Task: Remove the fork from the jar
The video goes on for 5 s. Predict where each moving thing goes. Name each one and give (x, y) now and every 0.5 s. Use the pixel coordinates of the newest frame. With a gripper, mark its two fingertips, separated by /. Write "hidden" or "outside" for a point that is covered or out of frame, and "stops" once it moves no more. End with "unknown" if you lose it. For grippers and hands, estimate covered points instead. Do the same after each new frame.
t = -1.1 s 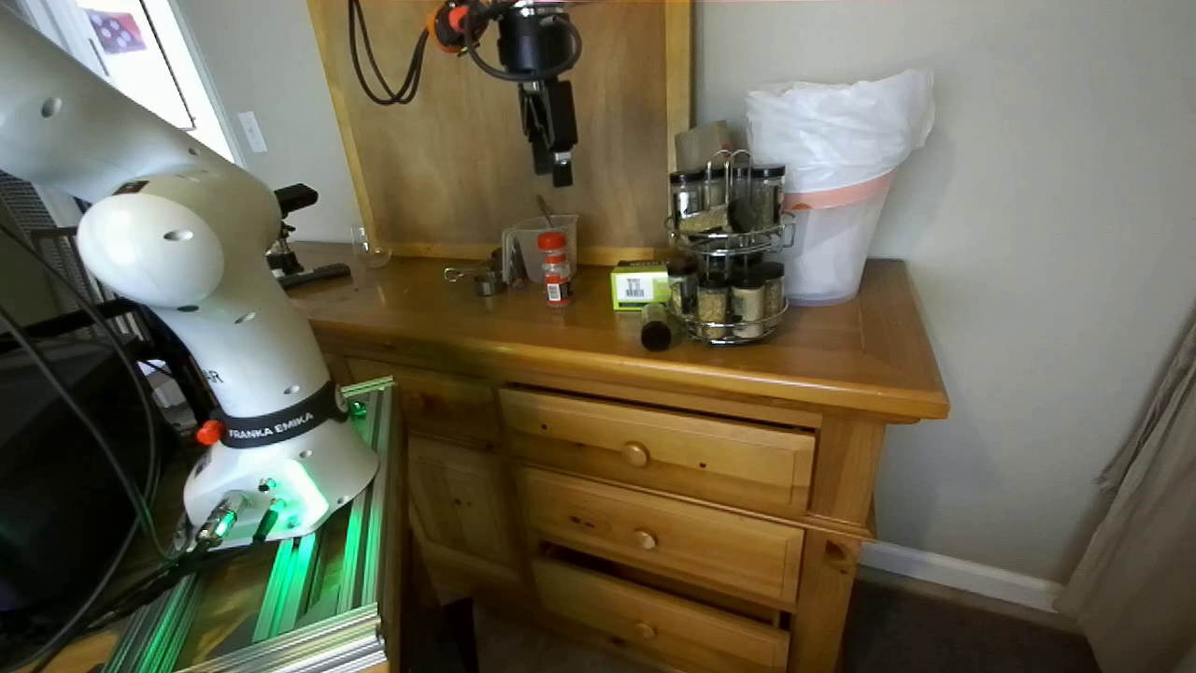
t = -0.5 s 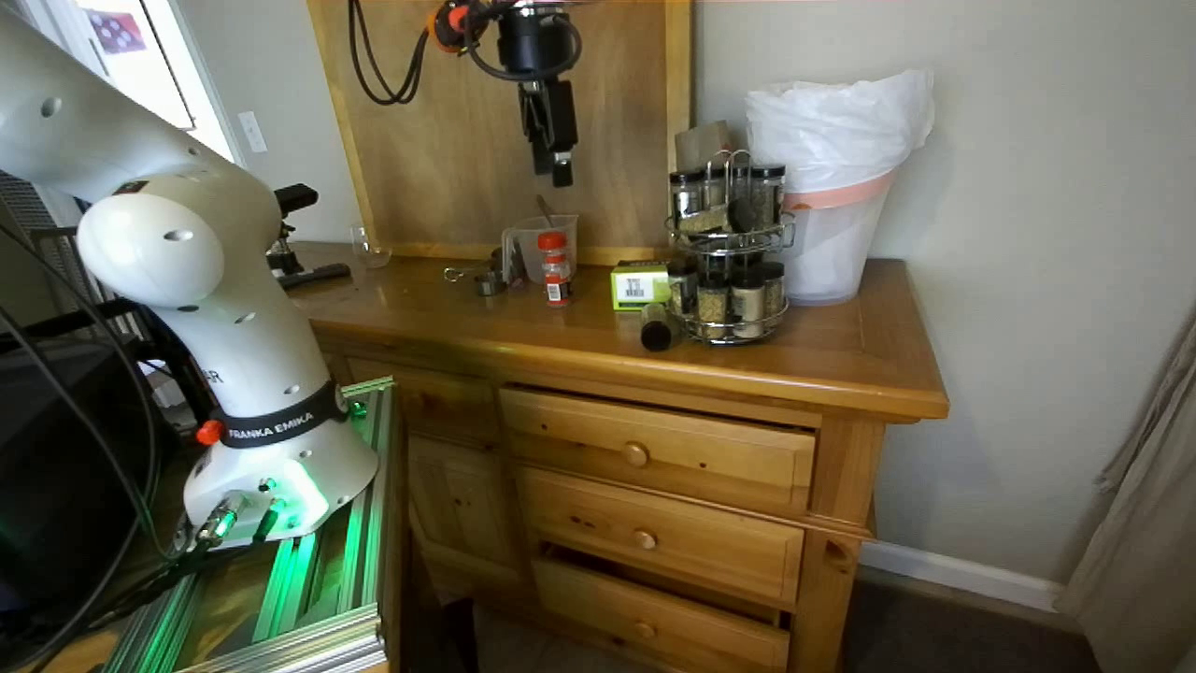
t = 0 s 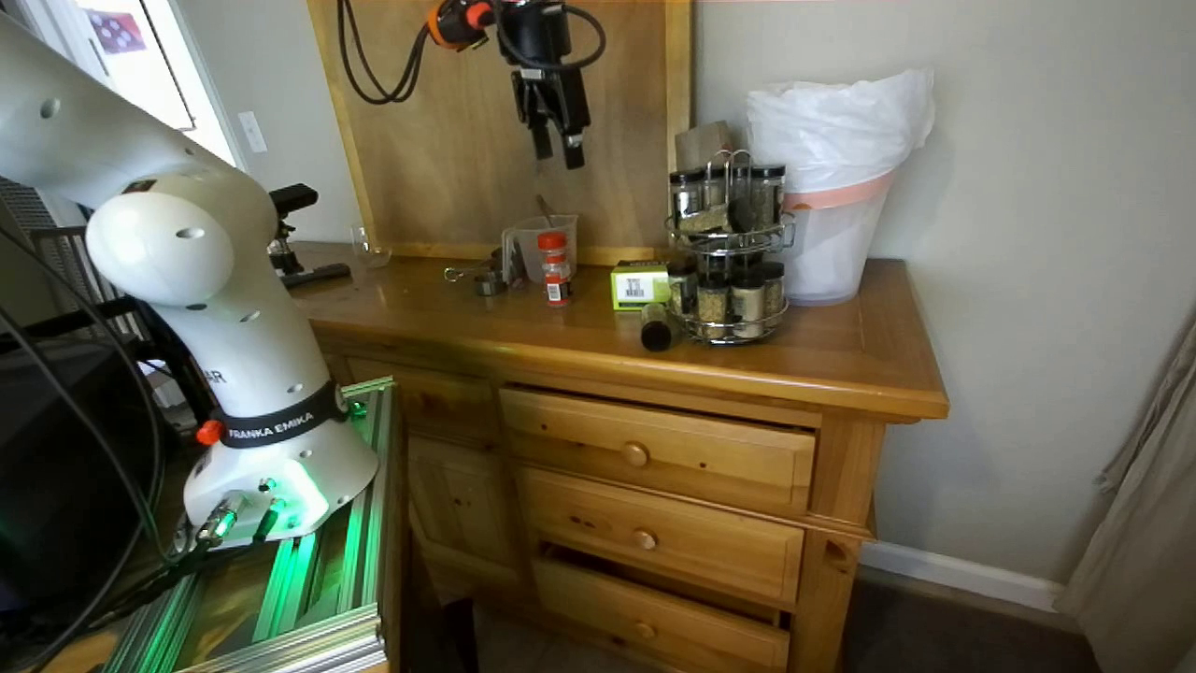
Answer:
gripper: (576, 167)/(548, 159) (553, 159)/(513, 155) (529, 158)/(486, 158) (535, 161)/(491, 165) (549, 173)/(506, 181) (554, 173)/(511, 180) (549, 195)/(509, 201) (556, 213)/(525, 218) (552, 226)/(534, 228) (561, 229)/(548, 230) (556, 232)/(553, 232)

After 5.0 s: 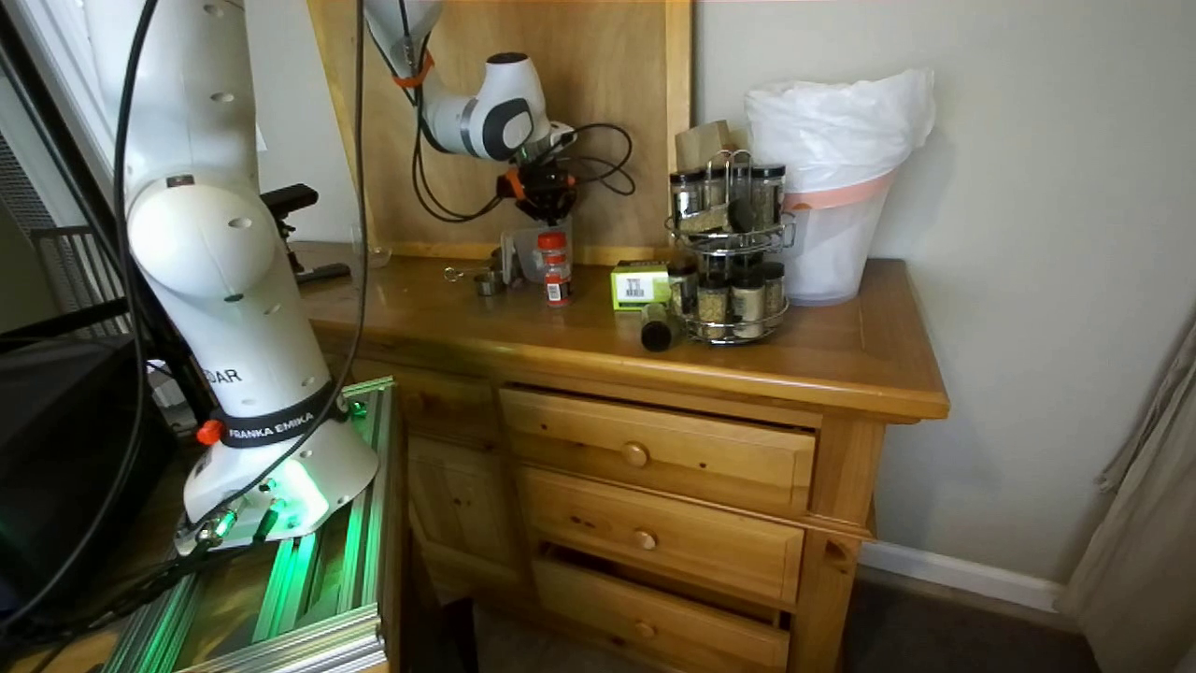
metal fork: (555, 232) (547, 214) (541, 185) (542, 174) (531, 215) (522, 250) (522, 277) (527, 290) (533, 295) (533, 300) (529, 309)
gripper: (556, 232)/(553, 232) (542, 199)/(540, 200) (539, 167)/(537, 168) (550, 159)/(548, 160) (538, 209)/(537, 209) (526, 243)/(525, 243) (533, 273)/(532, 272) (540, 281)/(538, 281) (541, 285)/(539, 285) (543, 287)/(538, 286) (554, 275)/(535, 272)

